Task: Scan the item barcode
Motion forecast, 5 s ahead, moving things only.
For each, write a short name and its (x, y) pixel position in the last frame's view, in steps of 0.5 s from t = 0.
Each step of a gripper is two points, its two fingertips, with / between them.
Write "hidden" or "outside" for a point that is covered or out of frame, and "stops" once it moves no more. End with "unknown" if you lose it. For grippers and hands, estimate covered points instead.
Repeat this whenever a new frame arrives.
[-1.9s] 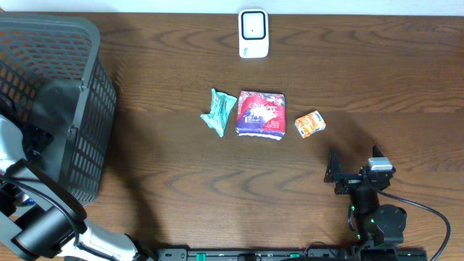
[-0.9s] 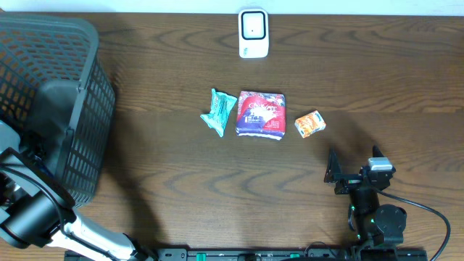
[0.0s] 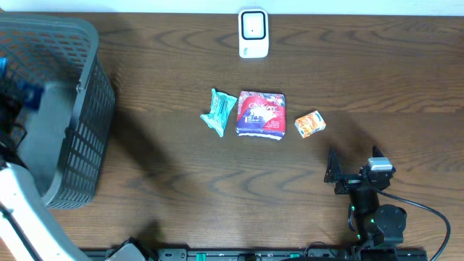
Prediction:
blue Oreo packet: (16, 81) (90, 85) (165, 88) (197, 103) stops
robot's left gripper: (12, 82)/(13, 80) (134, 43)/(135, 42) (188, 79)/(190, 79) (187, 103)/(212, 100) (156, 80)/(196, 75) (140, 128)/(182, 123) stops
robot's right gripper: (331, 149)/(370, 147) (331, 149)/(370, 147) (331, 149)/(370, 147) (331, 149)/(370, 147) (331, 149)/(370, 147) (331, 149)/(370, 147) (311, 158)/(340, 149) (311, 159)/(328, 148) (306, 123)/(334, 128) (281, 114)/(305, 121) (275, 109)/(288, 113)

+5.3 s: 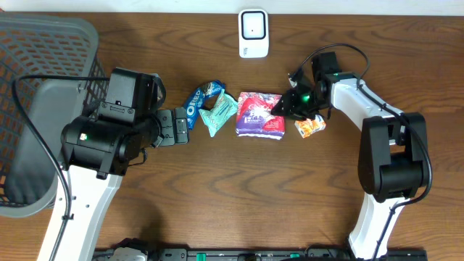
purple and red pack: (260, 115) (286, 96) (384, 87) (348, 124) (365, 110) (382, 97) (355, 101) (323, 107) (319, 105) (318, 105) (310, 104)
small orange packet: (310, 124) (310, 124) (310, 124) (309, 124) (289, 120) (269, 117) (265, 116) stops
robot's right gripper: (273, 113)/(278, 115) (304, 90)/(304, 90) (400, 82)/(400, 82) (361, 119)/(361, 119) (317, 109)/(317, 109) (390, 84)/(390, 84) (365, 98)/(366, 98) (302, 82)/(319, 80) (343, 75)/(377, 76) (365, 96)/(376, 101) (327, 96)/(335, 102)

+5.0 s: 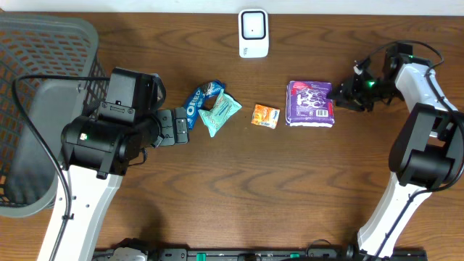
purple and red pack: (310, 104) (310, 104) (312, 104) (327, 101) (331, 97) (300, 100) (327, 101) (332, 91) (306, 96) (299, 100) (298, 102)
robot's right gripper: (327, 96)/(335, 102) (326, 91)/(336, 98) (325, 102)/(325, 102) (349, 82)/(349, 82) (334, 79)/(334, 79) (286, 82)/(286, 82) (339, 78)/(339, 78) (327, 84)/(327, 84) (270, 92)/(287, 86) (316, 75)/(335, 77) (305, 94)/(317, 101)

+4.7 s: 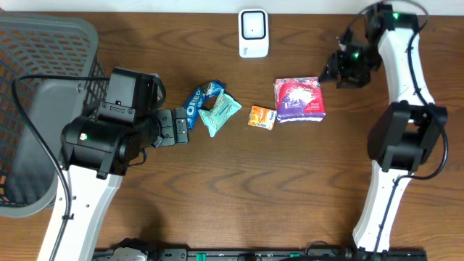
purple and red pack: (299, 100) (297, 103) (284, 83) (263, 46) (283, 33) (364, 56) (445, 78) (439, 86) (433, 94) stops
small orange packet: (262, 117) (260, 118) (257, 119) (254, 120) stops
robot's right gripper: (319, 82)/(334, 87) (305, 101)/(309, 103) (295, 105)/(295, 105) (287, 46)/(288, 46) (269, 20)/(270, 21) (331, 36)/(331, 36) outside (460, 80)/(461, 81) (446, 77)/(455, 106) (415, 48)/(438, 73) (293, 75)/(310, 74)

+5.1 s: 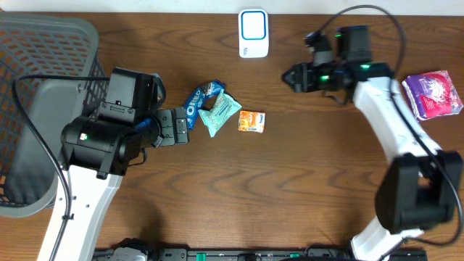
small orange packet: (252, 121) (252, 121) (253, 125) (255, 133) (256, 135) (255, 137) (254, 126) (265, 100) (276, 56) (270, 33) hidden
robot's right gripper: (281, 79)/(298, 77) (261, 103)/(275, 102) (253, 113)/(261, 111) (260, 133)/(267, 133) (261, 118)/(273, 116) (257, 134)/(266, 131) (259, 139)/(259, 139) (273, 91)/(273, 91) (282, 60)/(282, 60) (270, 26)/(270, 26) (263, 25)/(263, 25)

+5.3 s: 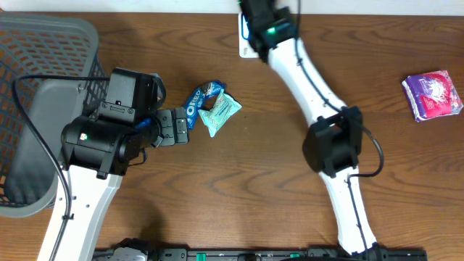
teal wipes packet: (220, 113) (220, 113) (220, 113) (220, 113) (220, 113) (220, 113) (218, 115) (219, 114) (218, 115) (232, 117) (255, 120)
small orange packet: hidden hidden (399, 81) (389, 83) stops
robot's right gripper: (290, 21)/(290, 21) (396, 63)/(396, 63) (408, 73)/(425, 78) (389, 65)/(408, 72) (277, 75)/(298, 80) (220, 102)/(220, 102) (224, 116)/(224, 116) (258, 116)/(258, 116) (219, 104)/(219, 104) (224, 117)/(224, 117) (269, 110)/(271, 110)

